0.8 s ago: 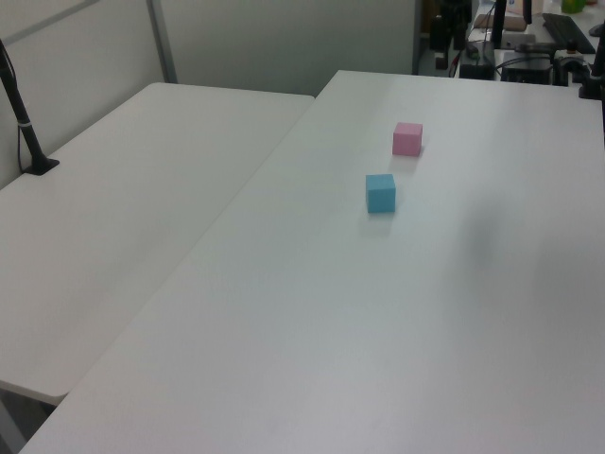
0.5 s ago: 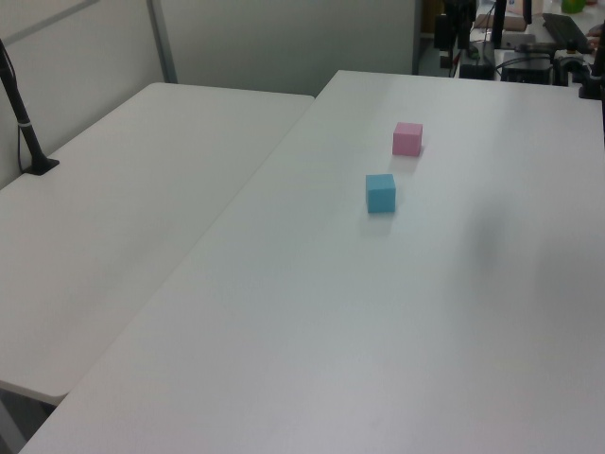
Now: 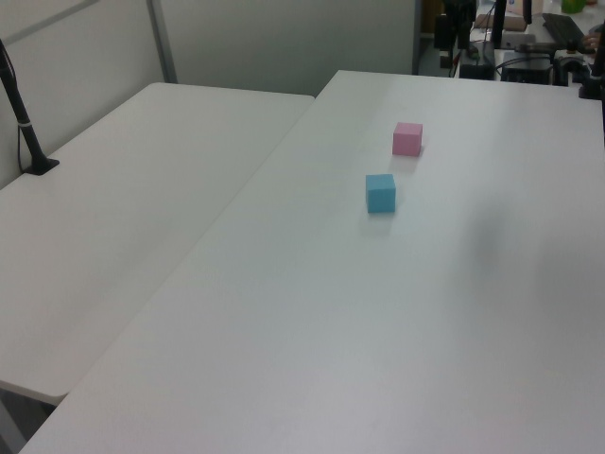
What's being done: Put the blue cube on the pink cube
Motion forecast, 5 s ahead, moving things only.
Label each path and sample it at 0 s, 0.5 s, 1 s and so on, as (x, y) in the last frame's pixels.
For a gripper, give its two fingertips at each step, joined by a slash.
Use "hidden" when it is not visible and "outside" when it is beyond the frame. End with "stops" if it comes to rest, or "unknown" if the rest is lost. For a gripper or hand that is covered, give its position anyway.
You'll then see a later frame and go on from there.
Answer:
blue cube: (380, 193) (380, 193) (380, 193) (380, 193) (383, 191) (391, 173) (408, 118) (414, 112) (413, 115) stops
robot gripper: (445, 66)/(463, 47) (434, 78)/(448, 60) (403, 128)/(410, 107) (385, 179)/(386, 158) (383, 192)/(383, 173) (389, 177)/(391, 158) (404, 120)/(413, 102) (409, 113)/(419, 96) (408, 116)/(418, 99) (406, 116)/(417, 99) (407, 91)/(421, 75)

